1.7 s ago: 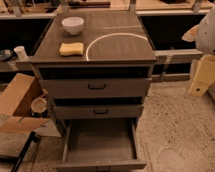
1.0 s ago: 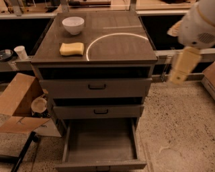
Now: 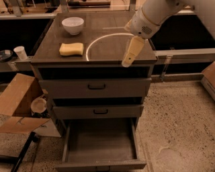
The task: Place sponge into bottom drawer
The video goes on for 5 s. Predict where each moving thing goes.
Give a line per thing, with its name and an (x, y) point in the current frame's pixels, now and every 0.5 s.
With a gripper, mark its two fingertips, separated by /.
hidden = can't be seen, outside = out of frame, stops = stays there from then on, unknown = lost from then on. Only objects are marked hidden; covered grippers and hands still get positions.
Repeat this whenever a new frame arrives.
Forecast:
yellow sponge: (72, 49) (72, 49) (72, 49) (72, 49) (72, 49) (72, 49) (69, 50) (66, 52) (63, 53) (63, 48) (65, 42)
robot gripper: (126, 66)/(124, 60) (112, 60)/(111, 54) (99, 57)/(98, 51) (86, 56)/(85, 49) (78, 59)/(77, 50) (74, 59)/(73, 49) (71, 57)/(70, 49) (68, 55)/(68, 50) (66, 56)/(65, 51) (66, 51)/(65, 45) (69, 46)/(68, 39)

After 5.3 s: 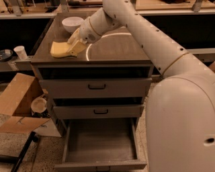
yellow sponge: (64, 49) (65, 60) (66, 81) (68, 91) (70, 102) (74, 114) (79, 129) (85, 145) (89, 149) (93, 147) (97, 145)
robot gripper: (67, 54)/(66, 47) (68, 65)/(67, 58) (70, 85)/(68, 78) (72, 95)/(70, 88) (74, 106)/(72, 99) (77, 118)/(75, 111) (82, 133)/(81, 127) (88, 149)/(86, 143) (92, 153)/(90, 147) (95, 151)/(94, 146) (99, 149)/(98, 144)

